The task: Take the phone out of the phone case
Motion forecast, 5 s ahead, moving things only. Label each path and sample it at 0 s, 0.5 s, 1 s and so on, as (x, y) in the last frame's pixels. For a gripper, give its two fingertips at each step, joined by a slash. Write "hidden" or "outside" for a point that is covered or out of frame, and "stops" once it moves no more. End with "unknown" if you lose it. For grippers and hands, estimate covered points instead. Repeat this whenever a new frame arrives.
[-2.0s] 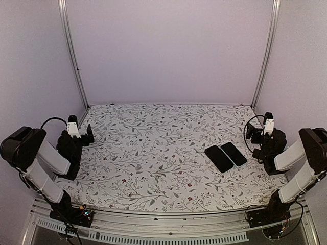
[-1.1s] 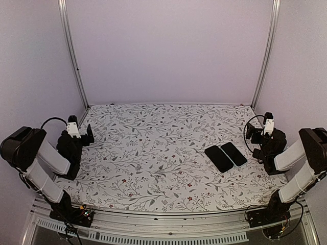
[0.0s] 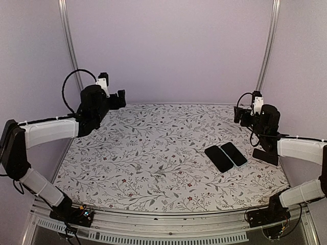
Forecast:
purple phone with black screen: (219, 159) (219, 159) (219, 159) (219, 159) (219, 159) (213, 156) (209, 156) (209, 156) (209, 156) (209, 156) (203, 155)
black phone case: (219, 159) (219, 159) (219, 159) (219, 159) (219, 159) (213, 156) (209, 156) (209, 156) (209, 156) (209, 156) (203, 155)
robot's left gripper: (105, 93)/(124, 92) (112, 109)/(132, 108) (112, 113)/(132, 110) (116, 114)/(134, 107) (115, 110)/(132, 103) (114, 107)/(130, 100) (115, 109)/(131, 101) (118, 111)/(133, 102) (119, 113)/(133, 104) (122, 116)/(136, 107) (132, 120)/(143, 110)
robot's right gripper: (235, 108)/(252, 109) (224, 126)/(241, 128) (221, 135)/(236, 139) (221, 154)/(235, 160) (221, 163)/(236, 169) (213, 159)/(229, 163) (198, 160)/(216, 158) (202, 157)/(221, 153) (204, 159)/(222, 156) (203, 163)/(220, 160) (201, 162)/(215, 159)

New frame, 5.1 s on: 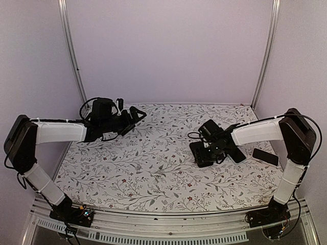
purple phone with black screen: (201, 154) (186, 146) (175, 142) (174, 140) (174, 139) (165, 124) (161, 113) (160, 109) (159, 109) (160, 111) (160, 111)
black phone case: (201, 154) (186, 146) (175, 142) (174, 140) (174, 139) (165, 124) (161, 113) (160, 109) (159, 109) (160, 111) (160, 111)
robot's left gripper: (135, 125)/(146, 115) (150, 139)/(159, 128) (161, 140)/(166, 131) (166, 135)/(168, 132) (167, 133)/(168, 131) (157, 114)/(158, 113) (153, 107)/(153, 106) (150, 99)/(150, 98) (151, 102)/(150, 101) stops
robot's right gripper: (197, 160)/(211, 158) (182, 152)/(196, 149) (170, 149)/(184, 145) (170, 149)/(183, 144) (167, 147)/(185, 142) (170, 128)/(186, 126) (176, 114)/(185, 116) (176, 114)/(184, 116) (178, 117)/(186, 121) (180, 119)/(187, 122) (181, 120)/(188, 123)

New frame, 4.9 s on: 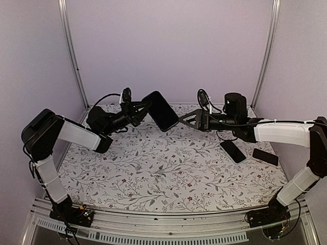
purple phone with black screen: (160, 111) (160, 111) (161, 110) (163, 108) (164, 107) (165, 107) (166, 108) (167, 110) (175, 114) (179, 116) (177, 116)
black phone case: (160, 111) (160, 111) (161, 110) (163, 108) (164, 107) (165, 107) (166, 108) (167, 110) (175, 114) (179, 116) (177, 116)
robot's left gripper: (152, 104)/(151, 103) (152, 103)/(151, 102) (153, 102)/(152, 101) (155, 99)/(154, 98) (157, 98)/(156, 97) (159, 99)/(158, 98) (160, 98)/(160, 97) (162, 107)/(164, 100) (158, 117)/(165, 107) (168, 121)/(180, 113) (168, 127)/(183, 121)
robot's right gripper: (181, 120)/(188, 123) (181, 120)/(188, 124) (181, 121)/(188, 125) (181, 120)/(185, 124) (180, 121)/(181, 124) (178, 122)/(179, 124) (179, 122)/(179, 122) (180, 122)/(180, 122) (186, 124)/(187, 124) (189, 128)/(191, 128) (186, 124)/(187, 124)

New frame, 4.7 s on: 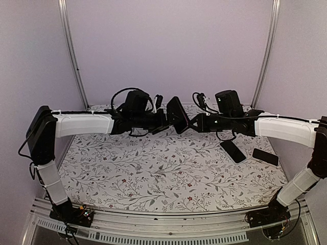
purple phone with black screen: (178, 115) (176, 117) (175, 122) (173, 130) (169, 143) (166, 147) stops
black phone case: (178, 115) (176, 117) (175, 122) (173, 130) (169, 143) (166, 147) stops
robot's left gripper: (169, 127)/(183, 119) (168, 129)/(184, 124) (167, 131)/(183, 125) (165, 140)/(179, 133) (159, 155)/(172, 148) (158, 157)/(169, 150) (160, 156)/(168, 150) (164, 153)/(168, 150) stops
robot's right gripper: (188, 125)/(189, 125) (185, 126)/(186, 126) (184, 127)/(185, 127) (181, 136)/(183, 136) (175, 151)/(177, 150) (171, 153)/(173, 152) stops

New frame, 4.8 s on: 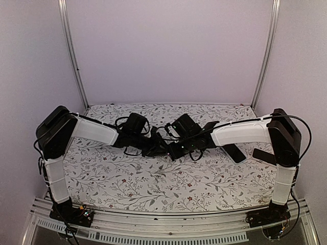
purple phone with black screen: (166, 146) (166, 145) (166, 145) (166, 140) (166, 138) (164, 135) (162, 135) (159, 134) (142, 129) (120, 121) (115, 123)
black phone case: (166, 146) (167, 146) (167, 146) (167, 141) (168, 139) (171, 135) (173, 135) (176, 126) stops
robot's left gripper: (166, 153)/(168, 150) (167, 152)/(168, 151) (165, 151)/(166, 151) (163, 146)/(164, 145) (164, 144)/(164, 144) (162, 140)/(163, 140) (158, 141)/(159, 140) (155, 140)/(155, 139) (139, 132)/(140, 132) (113, 126)/(114, 126) (112, 125)/(113, 125)
robot's right gripper: (169, 154)/(170, 153) (169, 154)/(171, 153) (170, 153)/(172, 152) (170, 148)/(172, 147) (172, 145)/(174, 144) (172, 141)/(174, 141) (179, 142)/(180, 141) (186, 133)/(188, 132) stops

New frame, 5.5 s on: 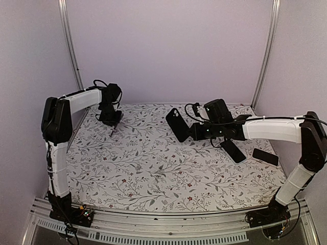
black phone case: (178, 125) (180, 125) (187, 120) (202, 118) (206, 122) (206, 126) (207, 129) stops
robot's left gripper: (112, 126)/(116, 126) (116, 127)/(121, 127) (118, 119)/(128, 118) (124, 119)/(140, 116) (124, 114)/(139, 110) (126, 114)/(140, 111) (128, 115)/(142, 112) (130, 115)/(144, 112) (133, 114)/(147, 111) stops
robot's right gripper: (188, 133)/(190, 132) (190, 133)/(191, 133) (197, 127)/(199, 127) (210, 123)/(211, 124) (212, 128)/(214, 129) (211, 129)/(214, 131) (209, 127)/(219, 134) (216, 127)/(229, 133) (223, 137)/(238, 142) (223, 142)/(238, 146) (223, 143)/(238, 147)

